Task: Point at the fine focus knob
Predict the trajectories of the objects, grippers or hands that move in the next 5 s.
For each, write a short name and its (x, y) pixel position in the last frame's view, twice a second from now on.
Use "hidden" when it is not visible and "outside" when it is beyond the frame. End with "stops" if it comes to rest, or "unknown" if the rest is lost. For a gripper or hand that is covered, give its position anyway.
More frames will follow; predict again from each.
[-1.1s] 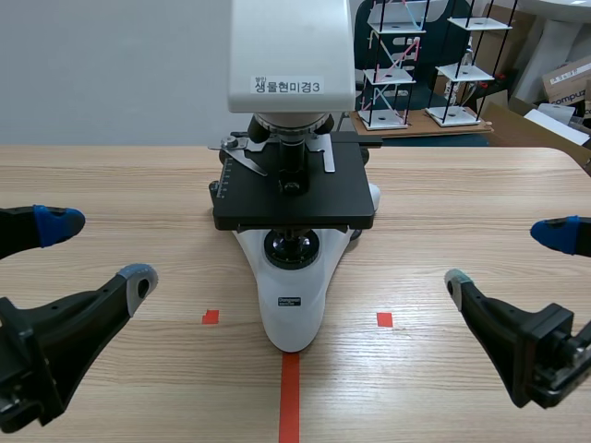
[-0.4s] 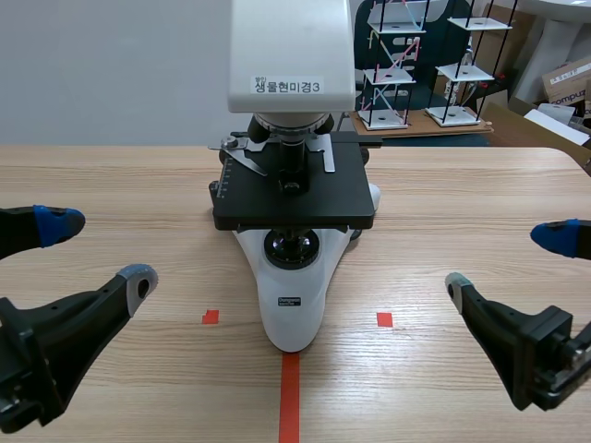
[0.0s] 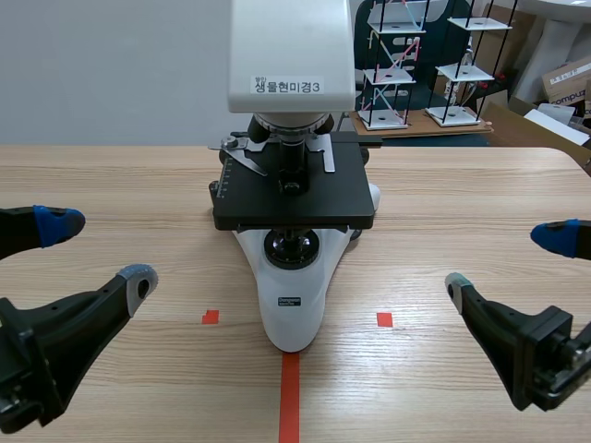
robot's right gripper: (495, 255) (523, 260) (561, 241) (513, 169) (461, 124) (441, 134) stops

